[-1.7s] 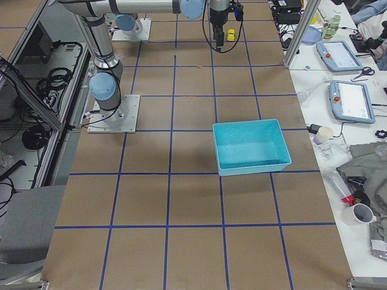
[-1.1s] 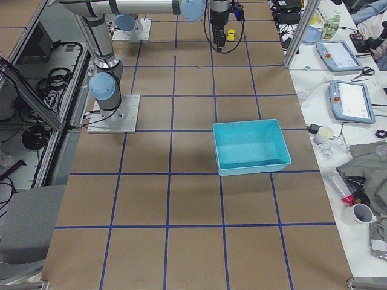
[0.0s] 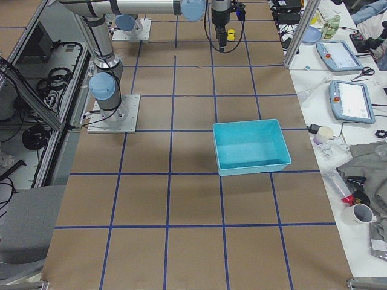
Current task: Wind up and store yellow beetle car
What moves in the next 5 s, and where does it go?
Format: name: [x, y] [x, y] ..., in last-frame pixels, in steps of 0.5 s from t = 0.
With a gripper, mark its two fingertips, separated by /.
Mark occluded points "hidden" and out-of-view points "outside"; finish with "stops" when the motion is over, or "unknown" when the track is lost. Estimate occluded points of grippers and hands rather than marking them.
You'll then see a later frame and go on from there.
robot's left gripper: outside outside outside outside outside outside/[226, 1] [219, 8]/[230, 12] [223, 19]/[235, 20] [225, 27]/[237, 28] [224, 32]/[236, 33] [225, 34]/[237, 34]
robot's right gripper: [219, 40]/[221, 52] [220, 40]/[221, 52] [217, 43]/[218, 54] [215, 44]/[216, 55] [217, 45]/[217, 56] [218, 46]/[218, 55] [222, 45]/[223, 55] [223, 45]/[224, 55] [223, 43]/[224, 55] [223, 45]/[224, 55] [223, 47]/[224, 55]

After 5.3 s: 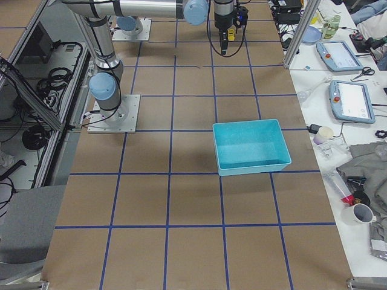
robot's left gripper: [225, 34]/[237, 35] [227, 35]/[236, 35] [230, 33]/[236, 33] [231, 38]/[238, 37] [229, 43]/[235, 43] [229, 43]/[235, 42] [229, 41]/[235, 41] [229, 39]/[235, 39] [229, 37]/[235, 37] [229, 34]/[235, 34] [229, 31]/[235, 31]

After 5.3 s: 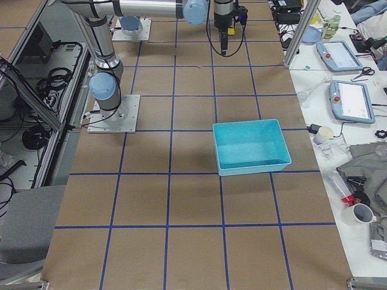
yellow beetle toy car: [231, 30] [230, 28] [230, 30] [231, 39] [231, 58] [231, 86] [231, 117] [231, 121] stops
robot's left gripper: [229, 30]/[234, 30] [228, 28]/[234, 28] [228, 28]/[234, 28] [228, 25]/[238, 25] [230, 16]/[241, 16] outside/[238, 1] outside outside outside outside outside
robot's right gripper: [222, 43]/[223, 55] [222, 43]/[223, 55] [222, 44]/[223, 55] [222, 44]/[223, 55] [222, 43]/[223, 55] [221, 44]/[223, 55] [221, 44]/[223, 56] [218, 54]/[224, 66] [222, 77]/[233, 88] [223, 99]/[239, 105] [223, 113]/[239, 114]

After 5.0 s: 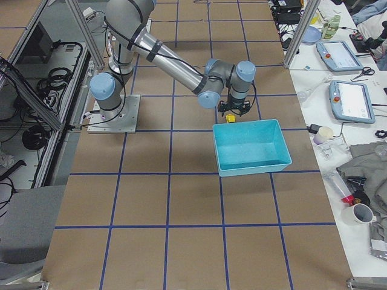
yellow beetle toy car: [231, 121] [231, 121] [231, 121] [233, 115] [236, 105] [243, 121] [246, 137] [245, 147] [240, 152] stops
robot's right gripper: [223, 114]/[239, 114] [224, 120]/[240, 120] [225, 121]/[237, 121] [227, 118]/[235, 118] [232, 101]/[241, 102] [239, 120]/[248, 120] [242, 139]/[250, 138] [238, 147]/[246, 146] [234, 150]/[245, 149] [228, 135]/[247, 135] [222, 88]/[239, 95]

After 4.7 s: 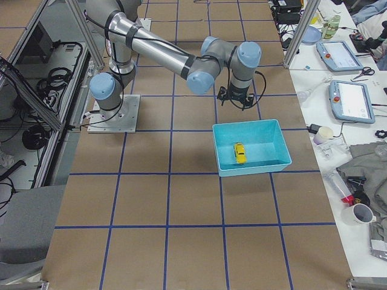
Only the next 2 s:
robot's right gripper: [224, 112]/[243, 116] [220, 69]/[233, 79] [216, 41]/[222, 53] [215, 37]/[219, 50] [216, 39]/[219, 51]

